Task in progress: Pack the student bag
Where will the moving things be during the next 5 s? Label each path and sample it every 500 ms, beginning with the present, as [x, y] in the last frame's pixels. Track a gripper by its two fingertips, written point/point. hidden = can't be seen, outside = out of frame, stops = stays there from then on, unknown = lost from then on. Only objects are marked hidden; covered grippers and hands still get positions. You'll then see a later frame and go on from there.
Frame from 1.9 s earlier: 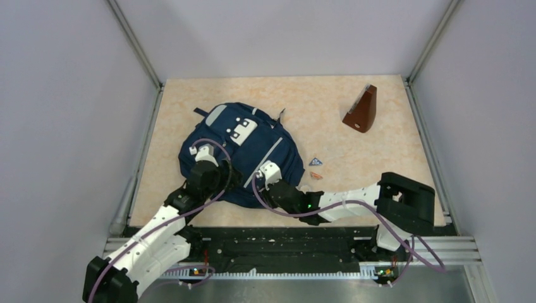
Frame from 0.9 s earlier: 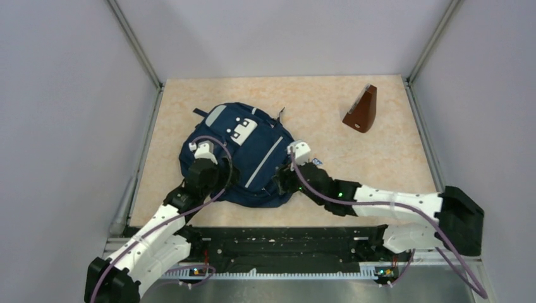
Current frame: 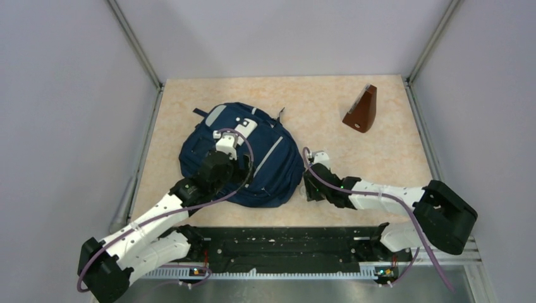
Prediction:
clear tape roll: [307, 189] [307, 189] [307, 189] hidden [310, 182] [314, 177] [310, 173] hidden hidden hidden hidden
robot's left gripper: [233, 165]/[254, 168] [233, 165]/[254, 168] [232, 165]/[254, 169] [233, 165]/[254, 170] [252, 172]/[271, 182] [259, 164]/[280, 174] [255, 164]/[267, 169] [259, 165]/[259, 165] stops
robot's right gripper: [307, 191]/[318, 189] [304, 188]/[314, 186] [306, 186]/[315, 184] [309, 183]/[312, 183] [314, 179]/[315, 179] [321, 172]/[322, 172] [317, 173]/[318, 173] [296, 159]/[297, 159] [278, 151]/[279, 151] [269, 151]/[270, 151] [267, 154]/[274, 153]

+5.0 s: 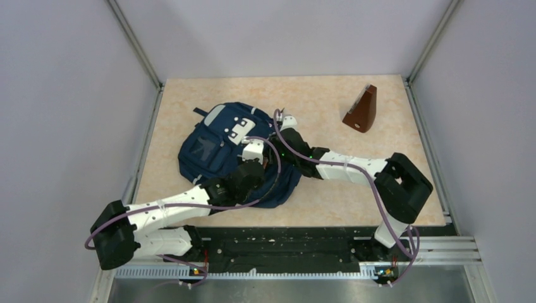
robot's left gripper: [259, 165]/[259, 165] [257, 165]/[270, 169] [249, 167]/[267, 168] [223, 173]/[240, 168] [221, 176]/[231, 171] [227, 174]/[230, 172] [228, 172]/[228, 172] [227, 171]/[227, 171] [226, 171]/[226, 171] [223, 170]/[223, 170] [220, 158]/[240, 156]
robot's right gripper: [267, 154]/[274, 153] [275, 155]/[288, 153] [291, 169]/[303, 164] [263, 191]/[272, 184] [256, 192]/[264, 187] [262, 189]/[262, 189] [267, 186]/[267, 186] [280, 172]/[280, 172] [290, 157]/[291, 157] [292, 150]/[292, 150] [298, 146]/[298, 146]

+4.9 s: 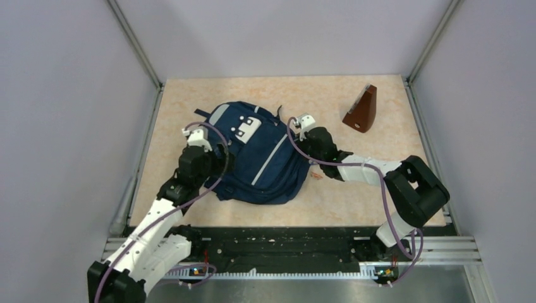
robot's left gripper: [214, 159]/[234, 156] [259, 163]/[278, 174] [264, 162]/[280, 172] [270, 168]/[270, 168] [263, 176]/[263, 176] [263, 182]/[263, 182] [266, 179]/[266, 179] [250, 151]/[270, 155] [229, 157]/[249, 155] [233, 163]/[251, 162] [244, 165]/[244, 165]
robot's right gripper: [298, 146]/[298, 146] [297, 147]/[297, 147] [296, 148]/[296, 148] [296, 148]/[296, 148] [292, 149]/[292, 148] [285, 146]/[285, 146] [286, 140]/[288, 136] [310, 118]/[325, 110] [305, 167]/[319, 167] [291, 186]/[305, 186] [291, 175]/[292, 175]

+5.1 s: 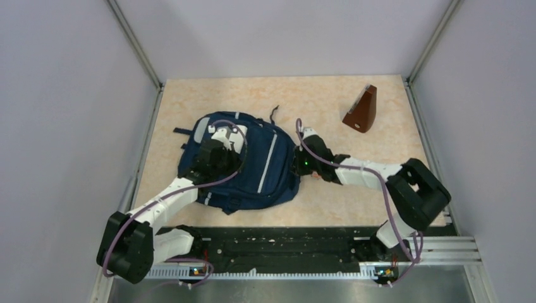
robot's left gripper: [245, 165]/[245, 165] [241, 162]/[252, 162] [235, 147]/[249, 146] [233, 143]/[247, 142] [237, 134]/[251, 136] [246, 131]/[258, 133] [244, 129]/[254, 131] [245, 126]/[254, 130] [245, 133]/[254, 135] [250, 130]/[258, 135] [252, 129]/[260, 136]
robot's right gripper: [291, 167]/[292, 167] [279, 129]/[290, 126] [261, 138]/[269, 133] [258, 139]/[261, 137] [261, 137]/[262, 137] [263, 137]/[263, 137] [266, 136]/[266, 136] [261, 134]/[261, 134] stops

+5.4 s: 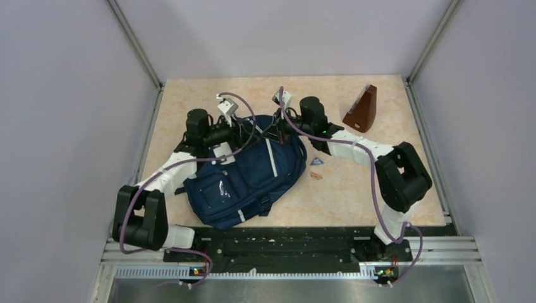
robot's left gripper: [252, 131]/[260, 138] [248, 134]/[257, 142] [246, 129]/[255, 137] [251, 131]/[256, 135] [254, 134]/[254, 134] [251, 133]/[254, 136] [252, 130]/[257, 137] [256, 133]/[258, 135] [257, 137]/[258, 138] [261, 144]/[262, 145] [265, 150]/[265, 151]

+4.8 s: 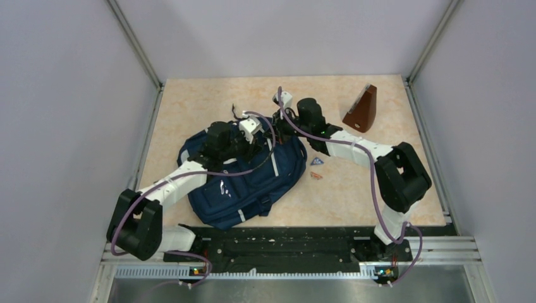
robot's left gripper: [263, 148]/[264, 149] [267, 153]/[267, 154] [272, 163]/[273, 164] [279, 177]/[279, 177] [265, 171]/[276, 178] [253, 148]/[271, 149] [242, 141]/[260, 139] [237, 146]/[255, 143] stops
robot's right gripper: [263, 133]/[263, 133] [265, 134]/[265, 134] [267, 135]/[268, 135] [270, 136]/[271, 136] [277, 130]/[277, 129] [281, 132]/[281, 132] [281, 132]/[292, 127] [262, 145]/[271, 139] [266, 142]/[278, 136] [265, 144]/[277, 140] [269, 145]/[270, 144]

